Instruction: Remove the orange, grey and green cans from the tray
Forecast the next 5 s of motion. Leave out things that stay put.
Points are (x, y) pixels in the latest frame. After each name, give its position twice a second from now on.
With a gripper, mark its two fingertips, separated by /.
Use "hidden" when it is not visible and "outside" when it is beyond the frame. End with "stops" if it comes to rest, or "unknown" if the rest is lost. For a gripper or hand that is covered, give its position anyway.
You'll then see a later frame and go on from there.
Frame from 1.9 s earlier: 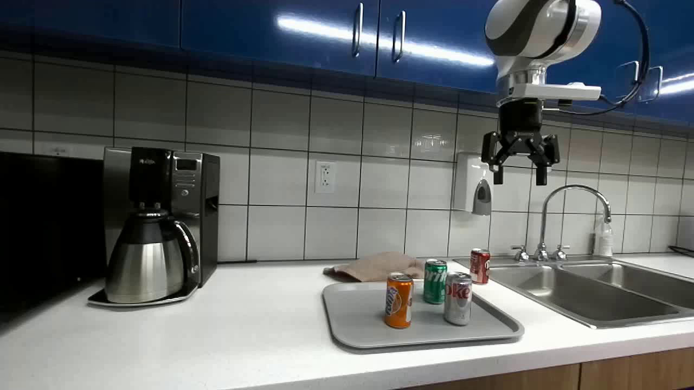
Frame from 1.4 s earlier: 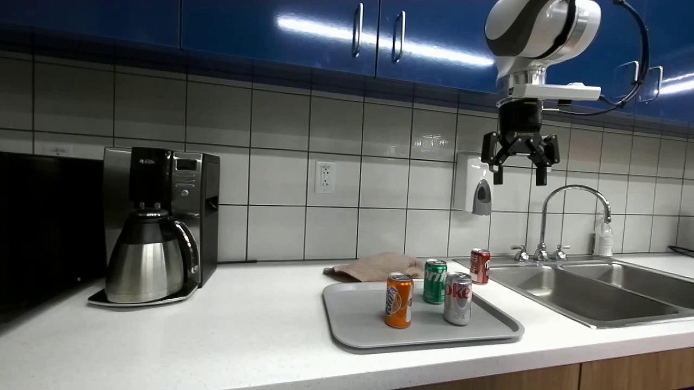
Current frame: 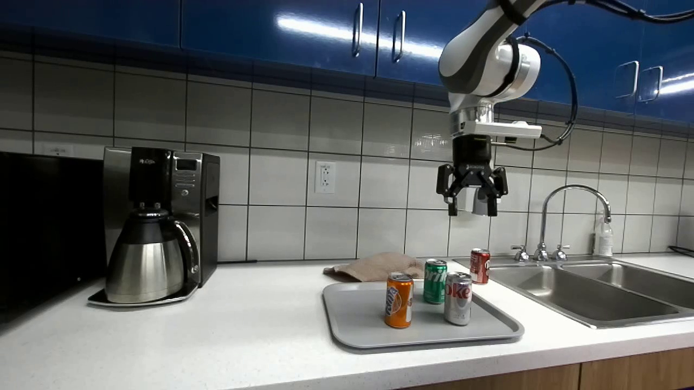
gripper: (490, 216)/(456, 217) (472, 230)/(436, 232) (451, 240)/(414, 242) (425, 249)/(388, 250) (407, 261)/(370, 263) (413, 260)/(377, 264) (420, 264)/(384, 269) (420, 270)/(384, 274) (418, 276)/(383, 280) (418, 282)/(383, 285) (420, 288)/(385, 291)

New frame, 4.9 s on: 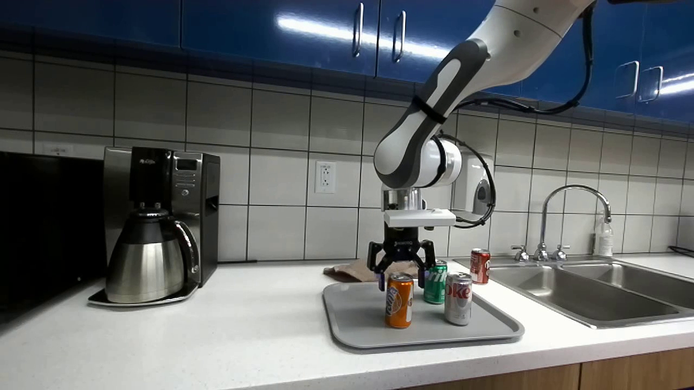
orange Fanta can: (399, 300) (399, 300) (399, 300) (398, 300) (392, 298) (370, 290) (349, 282) (333, 281) (325, 289) (317, 296) (313, 302)
gripper: (419, 287)/(384, 290) (420, 291)/(384, 294) (418, 294)/(382, 296) (413, 299)/(388, 300) (409, 295)/(385, 296) (389, 283)/(365, 285) (364, 278)/(339, 279) (345, 278)/(319, 280) (330, 284)/(304, 287) (328, 292)/(303, 297) (327, 298)/(302, 305)

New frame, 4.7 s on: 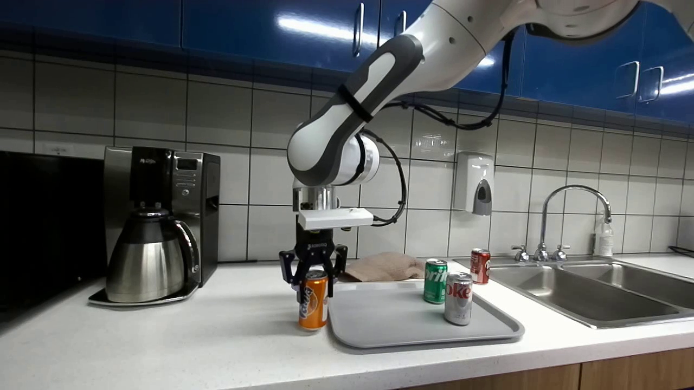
gripper: (328, 296)/(303, 302) (326, 300)/(301, 306) (332, 288)/(294, 297) (334, 268)/(298, 275) (364, 241)/(330, 246) (403, 233)/(370, 236) (459, 226)/(428, 228) (476, 226)/(445, 227) (476, 226)/(445, 227) (466, 228)/(435, 230) (483, 239)/(453, 241)

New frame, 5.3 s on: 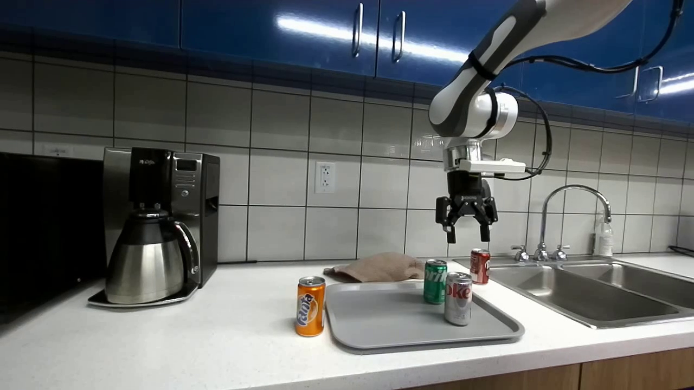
gripper: (484, 241)/(454, 243) (482, 253)/(452, 256) (478, 259)/(449, 263) (475, 266)/(447, 271) (476, 271)/(449, 278) (475, 279)/(448, 286) (476, 284)/(449, 292) (477, 287)/(451, 295) (475, 289)/(449, 297) (471, 295)/(451, 301) (469, 294)/(451, 300)

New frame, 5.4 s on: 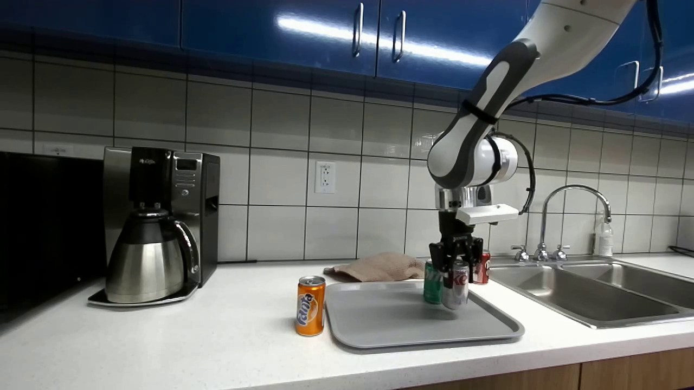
grey Diet Coke can: (455, 284) (475, 276) (495, 269) (511, 273) (522, 282) (521, 293) stops
gripper: (467, 282)/(450, 288) (486, 272)/(468, 276) (508, 267)/(489, 270) (525, 272)/(506, 275) (537, 281)/(516, 284) (535, 292)/(515, 295) (530, 292)/(510, 295) (529, 291)/(509, 294) (528, 291)/(509, 294) (532, 285)/(503, 290) (528, 268)/(499, 272)

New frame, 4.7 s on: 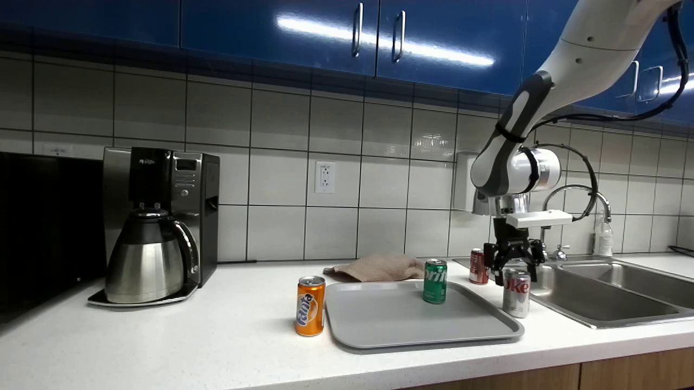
gripper: (531, 281)/(502, 286) (525, 263)/(496, 268) (502, 254)/(474, 257) (480, 249)/(453, 251) (462, 250)/(436, 253) (455, 254)/(429, 257) (452, 258)/(426, 261) (449, 264)/(424, 267) (448, 269)/(423, 272) (448, 272)/(423, 275) (444, 275)/(428, 278)

